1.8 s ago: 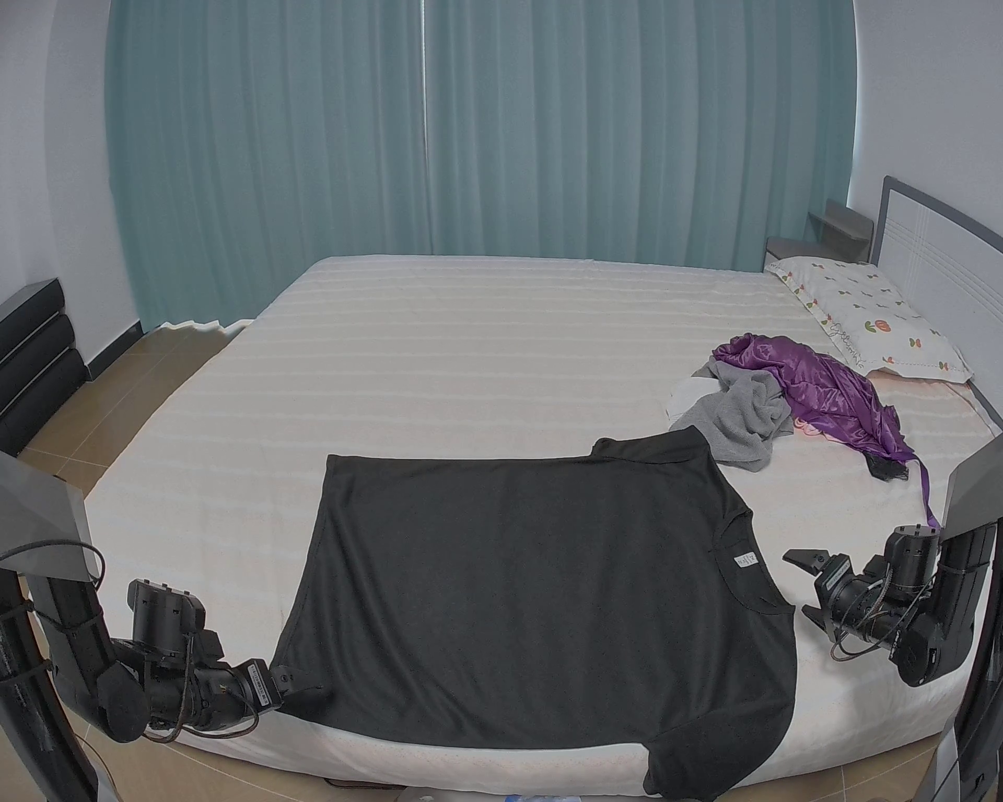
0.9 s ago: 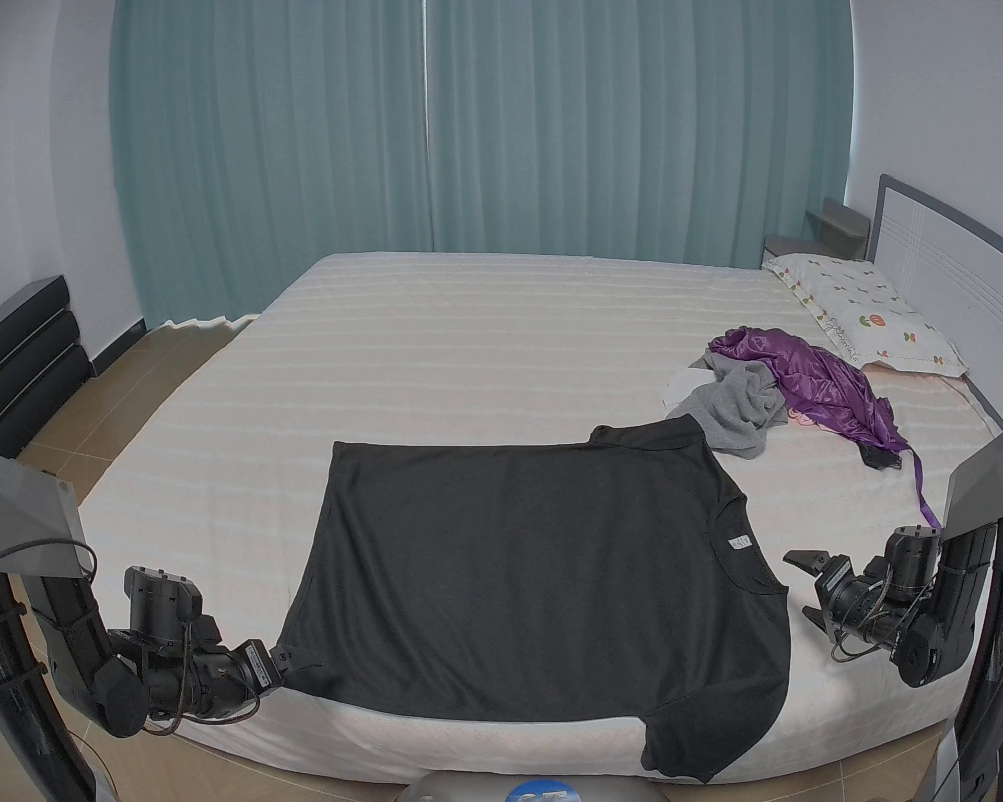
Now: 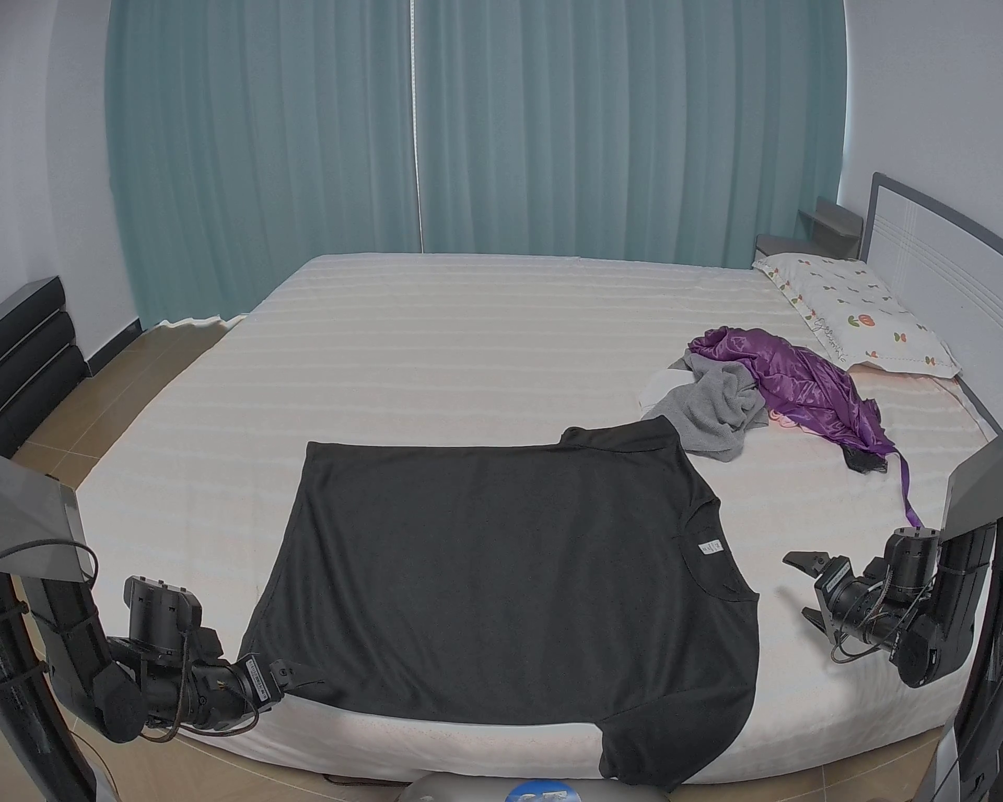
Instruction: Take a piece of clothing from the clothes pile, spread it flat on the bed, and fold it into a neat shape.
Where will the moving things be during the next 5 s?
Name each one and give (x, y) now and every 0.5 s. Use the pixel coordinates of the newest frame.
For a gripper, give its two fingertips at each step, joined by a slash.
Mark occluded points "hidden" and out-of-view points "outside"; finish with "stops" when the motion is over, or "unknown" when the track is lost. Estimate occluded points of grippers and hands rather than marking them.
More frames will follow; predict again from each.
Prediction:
robot's left gripper: (269, 703)/(320, 674) (249, 693)/(298, 663) (243, 684)/(287, 655) (254, 674)/(256, 672) (241, 682)/(244, 681) (242, 670)/(245, 669) (248, 669)/(250, 668) (244, 672)/(247, 671) (245, 671)/(247, 670) (246, 676)/(249, 674) (249, 678)/(251, 677)
robot's right gripper: (788, 559)/(806, 610) (788, 560)/(805, 611) (788, 559)/(805, 611) (788, 559)/(806, 610) (784, 570)/(806, 617) (764, 589)/(792, 631) (727, 612)/(761, 647) (744, 609)/(746, 611) (742, 565)/(744, 567) (732, 544)/(736, 548) (731, 543)/(765, 576)

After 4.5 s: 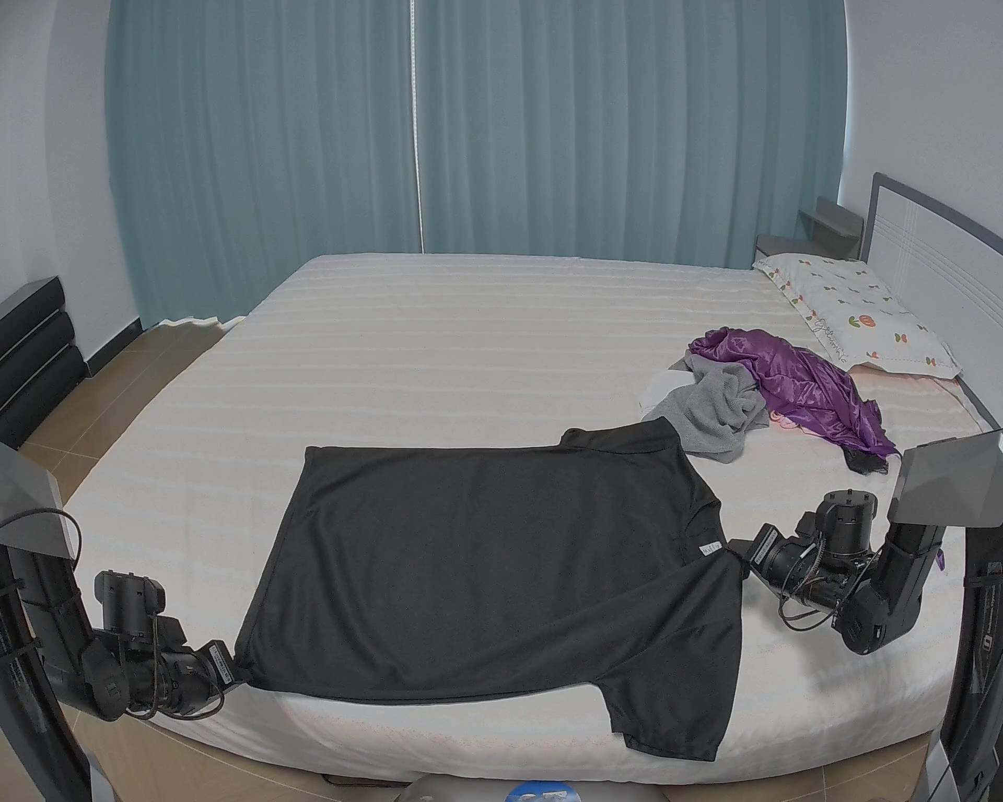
black T-shirt: (511, 578) (511, 578) (511, 578) (511, 578) (511, 578) (511, 578) (512, 578) (512, 581) (512, 587) (513, 593) (516, 604)
robot's left gripper: (246, 676)/(249, 674) (249, 678)/(251, 677) (249, 679)/(252, 678) (249, 679)/(252, 678) (249, 679)/(252, 678) (249, 679)/(252, 677) (249, 679)/(251, 677) (243, 675)/(245, 673) (238, 679)/(241, 678) (226, 699)/(229, 698) (224, 707)/(228, 706)
robot's right gripper: (732, 544)/(736, 548) (731, 543)/(765, 576) (733, 628)/(769, 644) (699, 667)/(739, 677) (692, 668)/(733, 678) (715, 674)/(718, 674) (727, 667)/(729, 668) (735, 681)/(737, 682) (751, 703)/(754, 703) (766, 716)/(769, 716) (780, 734)/(783, 734)

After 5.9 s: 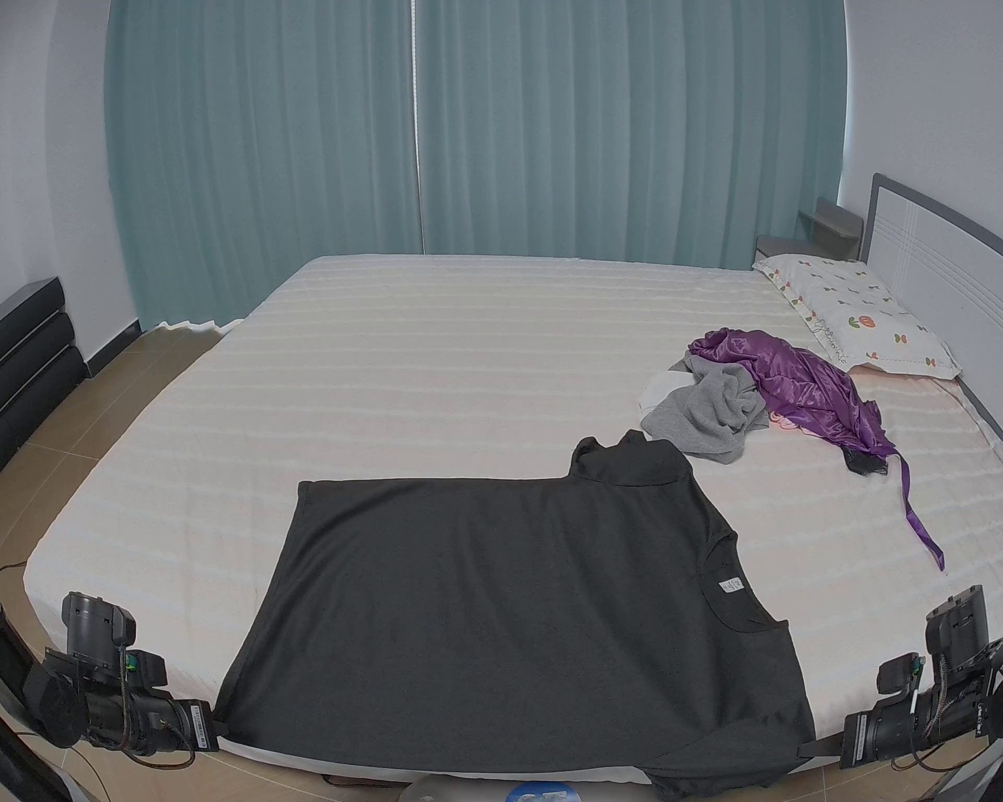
black T-shirt: (522, 627) (522, 619) (523, 594) (523, 593) (523, 592) (522, 587) (522, 586) (522, 586) (522, 587) stops
robot's left gripper: (221, 728)/(225, 728) (215, 695)/(219, 695) (227, 627)/(231, 626) (231, 625)/(235, 624) (231, 624)/(234, 623) (244, 614)/(248, 613) (256, 611)/(259, 609) (275, 614)/(278, 613) (253, 624)/(306, 591) (241, 601)/(287, 552) (244, 602)/(290, 552)
robot's right gripper: (801, 750)/(804, 750) (801, 722)/(804, 722) (790, 645)/(793, 646) (785, 635)/(788, 635) (786, 632)/(788, 632) (765, 591)/(767, 592) (750, 583)/(753, 584) (738, 587)/(740, 589) (716, 569)/(756, 601) (739, 546)/(766, 595) (744, 562)/(767, 613)

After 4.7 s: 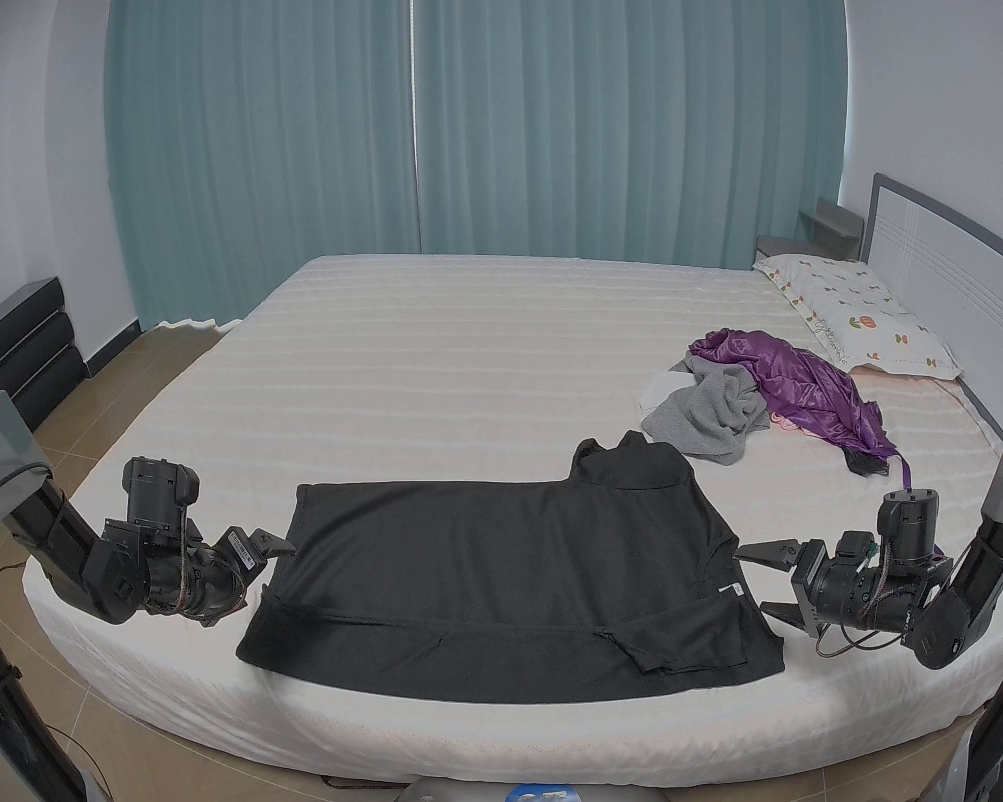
black T-shirt: (522, 587) (516, 598) (511, 608) stops
robot's left gripper: (243, 599)/(289, 549) (244, 605)/(290, 555) (245, 608)/(293, 560) (246, 616)/(295, 570) (264, 599)/(277, 586) (262, 593)/(264, 591) (243, 612)/(284, 572) (238, 603)/(284, 557) (248, 589)/(300, 562) (264, 594)/(318, 583) (282, 596)/(294, 593)
robot's right gripper: (739, 554)/(764, 605) (745, 565)/(768, 616) (745, 568)/(768, 619) (743, 572)/(766, 623) (741, 568)/(767, 614) (718, 573)/(752, 605) (697, 596)/(737, 612) (700, 621)/(731, 626) (719, 630)/(721, 630) stops

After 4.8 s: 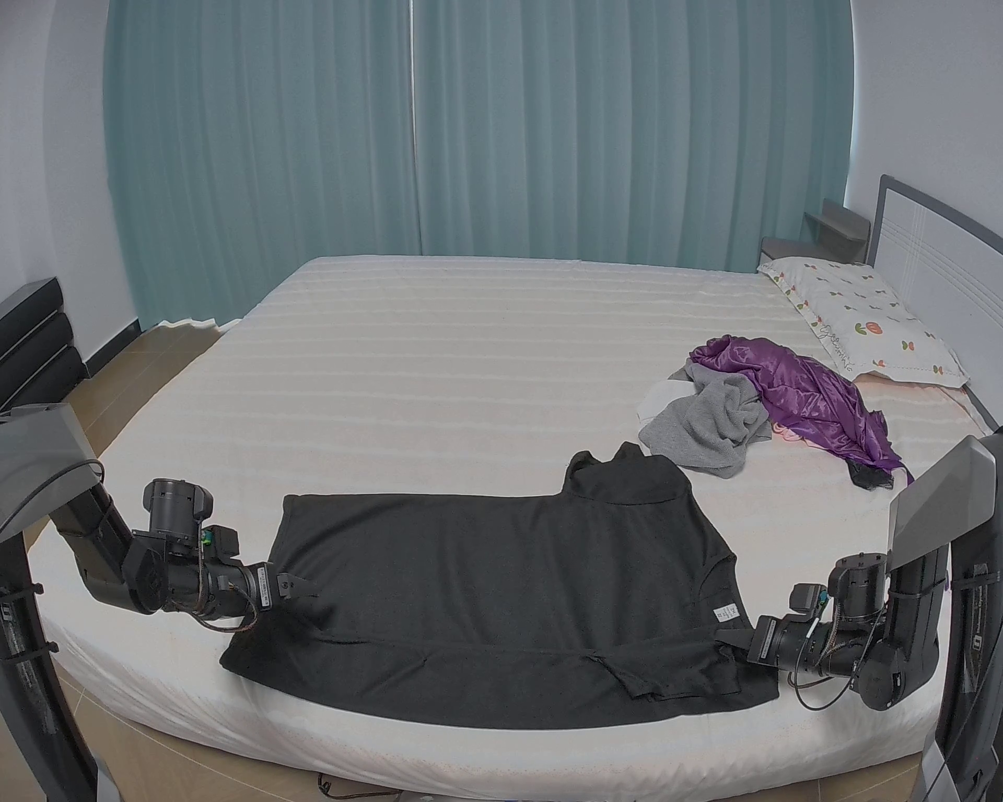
robot's left gripper: (267, 599)/(315, 589) (273, 592)/(277, 591) (250, 600)/(253, 599) (244, 594)/(247, 593) (255, 605)/(258, 604) (252, 613)/(275, 604) (229, 559)/(275, 527) (264, 506)/(306, 469) (283, 501)/(326, 466) stops
robot's right gripper: (719, 635)/(721, 636) (721, 629)/(724, 629) (737, 618)/(739, 619) (739, 604)/(741, 605) (721, 595)/(723, 596) (715, 600)/(724, 604) (723, 564)/(746, 602) (727, 562)/(745, 606) (724, 569)/(742, 614) stops

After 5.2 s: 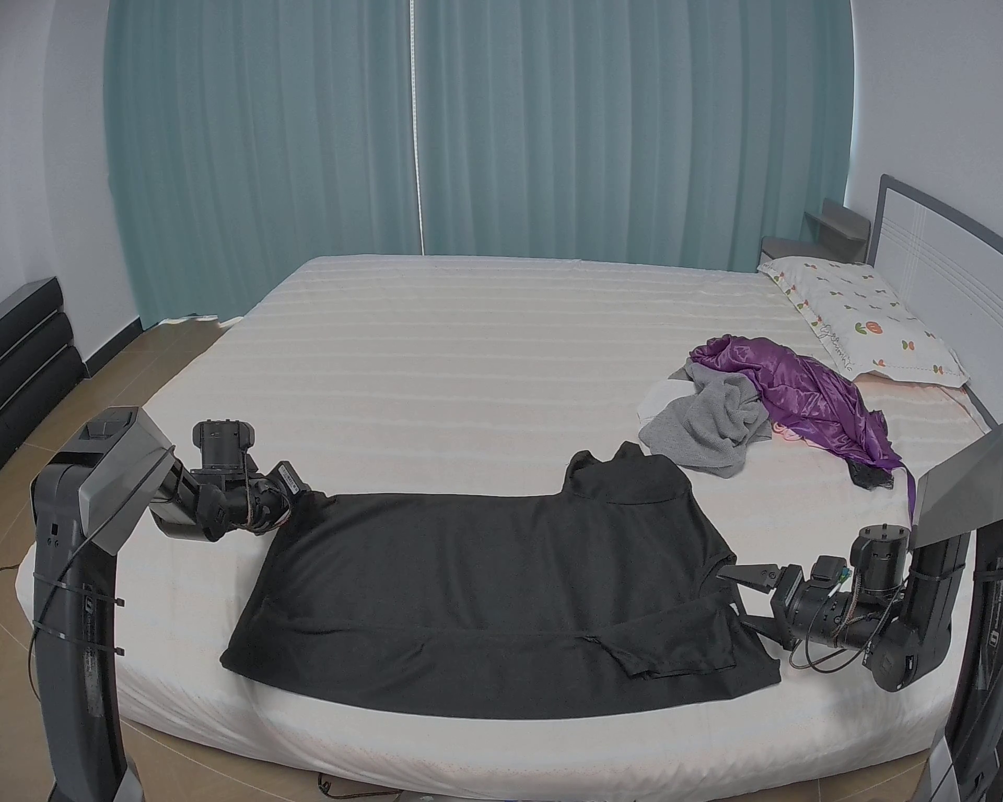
robot's left gripper: (299, 497)/(308, 488) (295, 490)/(297, 488) (291, 487)/(292, 484) (289, 490)/(291, 488) (290, 495)/(292, 492) (291, 495)/(293, 492) (288, 486)/(290, 483) (278, 474)/(280, 471) (275, 468)/(277, 465) (272, 485)/(274, 483) (264, 504)/(266, 502)
robot's right gripper: (721, 573)/(740, 617) (720, 568)/(741, 611) (696, 510)/(725, 547) (663, 452)/(704, 485) (651, 449)/(695, 475) (660, 461)/(676, 470) (669, 462)/(671, 464) (690, 452)/(692, 454) (702, 445)/(703, 447) (706, 469)/(708, 471) (716, 498)/(718, 500)

